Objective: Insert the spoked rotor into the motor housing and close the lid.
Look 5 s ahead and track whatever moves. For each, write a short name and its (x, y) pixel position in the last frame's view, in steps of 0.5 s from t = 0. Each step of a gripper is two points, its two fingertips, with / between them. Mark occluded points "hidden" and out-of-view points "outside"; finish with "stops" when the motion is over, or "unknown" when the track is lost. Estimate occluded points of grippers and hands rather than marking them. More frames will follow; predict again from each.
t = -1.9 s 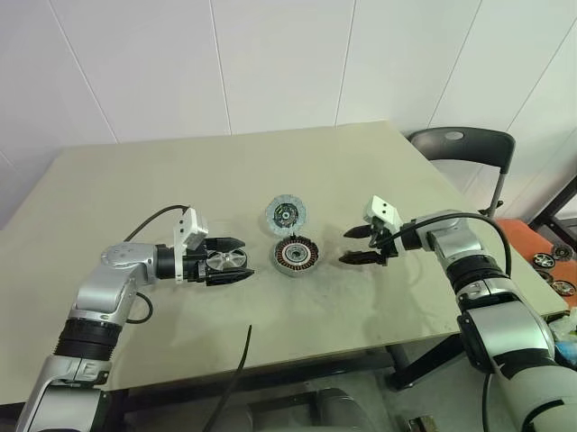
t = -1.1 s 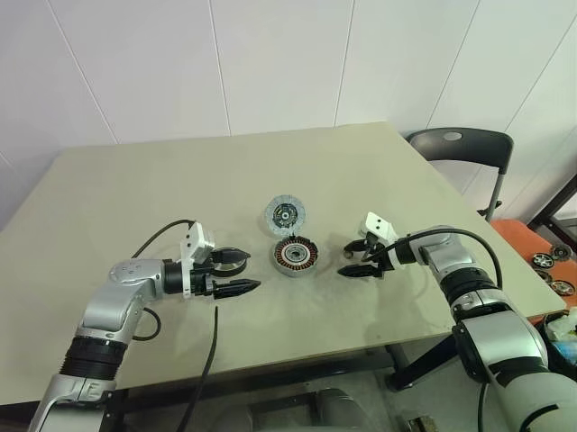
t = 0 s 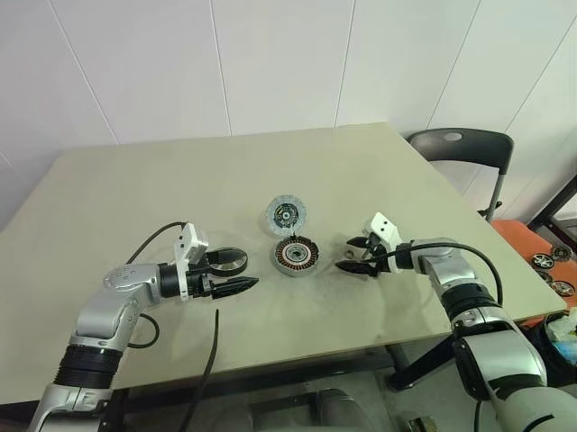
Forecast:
small metal ring: (349, 255) (349, 255) (348, 253) (348, 251) (342, 249) (334, 246) (314, 238) (303, 240) (292, 245) (294, 249) (296, 249)
right gripper: (346, 242)/(334, 264) (349, 244)/(338, 266) (346, 246)/(340, 259) (345, 247)/(342, 256) (338, 244)/(335, 253) (329, 240)/(327, 250) (310, 233)/(309, 243) (299, 235)/(299, 246) (287, 239)/(287, 249) (290, 243)/(289, 253) (291, 244)/(290, 254)

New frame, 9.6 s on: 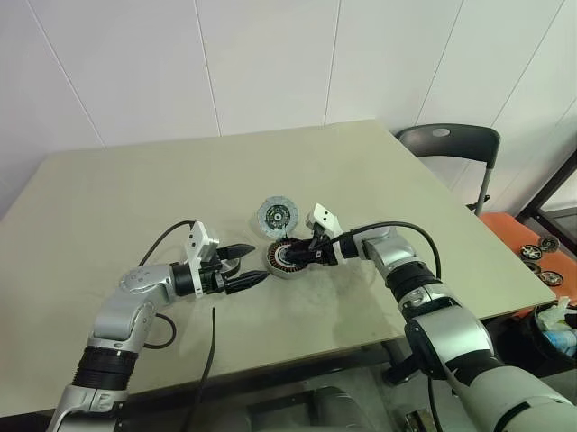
right gripper: (287, 247)/(283, 258) (286, 247)/(283, 258) (284, 244)/(282, 253) (288, 247)/(285, 254) (282, 245)/(281, 252) (283, 243)/(282, 249) (275, 223)/(275, 228) (283, 254)/(281, 258) (283, 247)/(282, 253) (294, 246)/(294, 251) (287, 241)/(287, 245)

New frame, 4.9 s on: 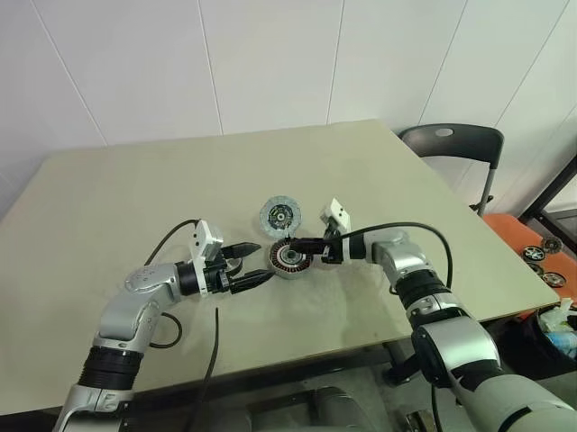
spoked rotor: (221, 264) (221, 264) (223, 264) (222, 264) (224, 264) (227, 263) (231, 263) (232, 263) (231, 264) (251, 262) (265, 257)
left gripper: (261, 246)/(275, 273) (250, 258)/(264, 283) (216, 264)/(237, 278) (196, 290)/(215, 297) (193, 258)/(213, 266) (197, 259)/(214, 265) (201, 260)/(215, 263) (203, 252)/(214, 254) (206, 241)/(212, 243) (234, 241)/(237, 245) (234, 254)/(239, 256)
right gripper: (289, 243)/(289, 247) (277, 231)/(277, 236) (266, 233)/(266, 238) (305, 251)/(305, 257) (283, 230)/(283, 235) (287, 236)/(287, 241) (291, 242)/(291, 247) (292, 246)/(292, 250) (293, 246)/(293, 251) (293, 250)/(293, 255) (293, 253)/(293, 257)

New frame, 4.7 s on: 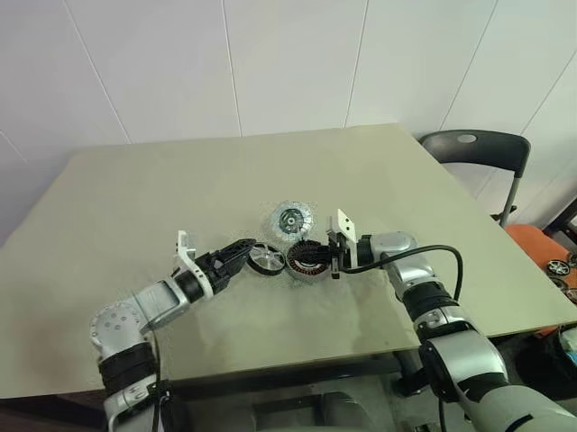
left gripper: (252, 239)/(256, 241) (222, 264)/(227, 266) (193, 290)/(198, 292) (208, 280)/(213, 283) (224, 277)/(228, 279) (239, 257)/(244, 259) (246, 252)/(251, 254) (250, 251)/(255, 254) (254, 250)/(260, 253) (258, 247)/(263, 249) (260, 243)/(265, 245)

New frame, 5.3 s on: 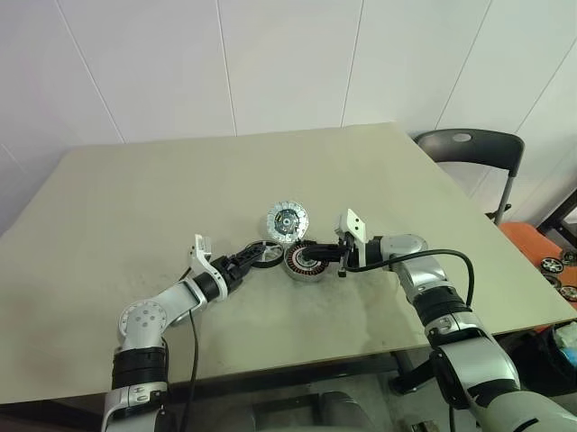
spoked rotor: (264, 254) (264, 253) (265, 252) (265, 252) (260, 251) (270, 256) (283, 252) (300, 250) (310, 255) stops
left gripper: (262, 243)/(267, 247) (253, 244)/(258, 247) (252, 247)/(257, 250) (251, 249)/(255, 253) (245, 249)/(248, 253) (254, 254)/(257, 258) (266, 248)/(269, 253) (282, 246)/(285, 250) (292, 250)/(294, 255) stops
right gripper: (302, 251)/(302, 256) (302, 249)/(302, 254) (302, 248)/(302, 253) (302, 247)/(302, 252) (302, 235)/(302, 240) (317, 249)/(317, 253) (330, 251)/(330, 256) (334, 248)/(334, 253) stops

